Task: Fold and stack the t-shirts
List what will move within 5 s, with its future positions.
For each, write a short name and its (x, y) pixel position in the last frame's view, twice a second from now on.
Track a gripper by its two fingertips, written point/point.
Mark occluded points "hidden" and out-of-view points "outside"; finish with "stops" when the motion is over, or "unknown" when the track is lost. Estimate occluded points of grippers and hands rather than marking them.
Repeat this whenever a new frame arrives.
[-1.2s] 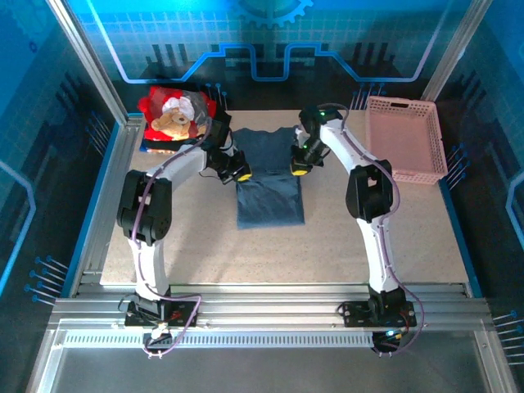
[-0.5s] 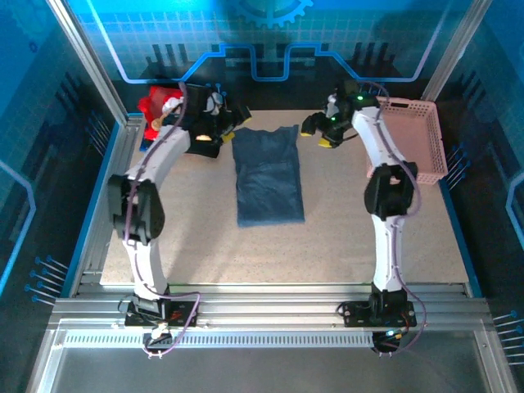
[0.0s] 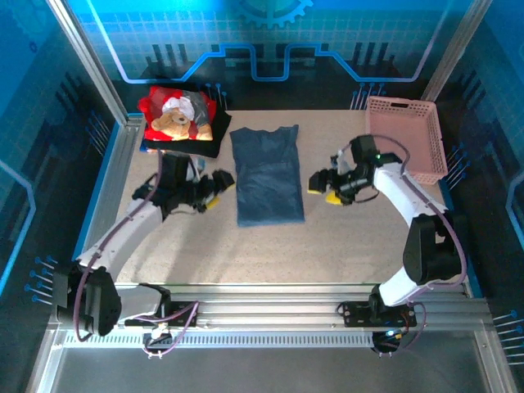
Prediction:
blue t-shirt: (268, 176) (268, 176) (268, 176) (266, 183) (270, 206) (273, 207) (273, 200) (273, 195) stops
robot's left gripper: (219, 198)/(234, 183) (235, 224)/(245, 212) (245, 227)/(251, 219) (249, 222)/(249, 222) (249, 264)/(249, 264) (245, 231)/(246, 230) (246, 185)/(246, 185) (245, 174)/(254, 166) (227, 126)/(245, 108) (227, 208)/(243, 191) (243, 204)/(258, 191)
robot's right gripper: (309, 190)/(325, 198) (297, 207)/(310, 216) (294, 219)/(302, 224) (299, 218)/(300, 218) (304, 256)/(304, 256) (302, 222)/(302, 222) (301, 183)/(301, 183) (290, 156)/(302, 162) (313, 135)/(336, 141) (306, 191)/(326, 197) (302, 190)/(321, 194)

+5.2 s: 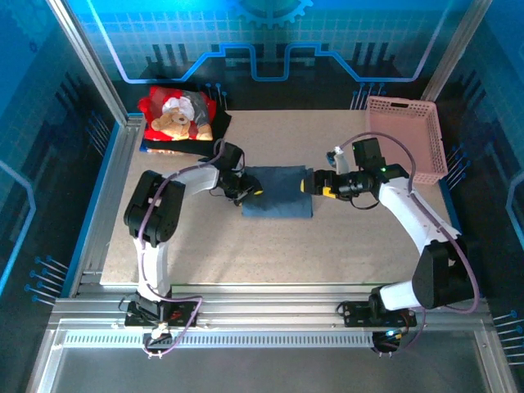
blue t-shirt: (276, 192) (262, 158) (248, 125) (231, 113) (204, 106) (186, 105) (181, 113) stops
robot's left gripper: (250, 201)/(260, 194) (255, 170)/(256, 170) (241, 116)/(242, 116) (226, 105)/(227, 105) (192, 97)/(193, 97) (164, 98)/(165, 98) (123, 106)/(145, 95) (112, 96)/(135, 80) (150, 202)/(177, 192) (159, 196)/(185, 190) (168, 185)/(194, 183)
robot's right gripper: (302, 188)/(322, 192) (306, 183)/(324, 186) (306, 185)/(324, 188) (304, 186)/(323, 191) (299, 186)/(319, 192) (291, 185)/(312, 191) (276, 183)/(297, 187) (317, 164)/(341, 167) (359, 197)/(388, 203) (361, 187)/(390, 192) (343, 186)/(370, 185)

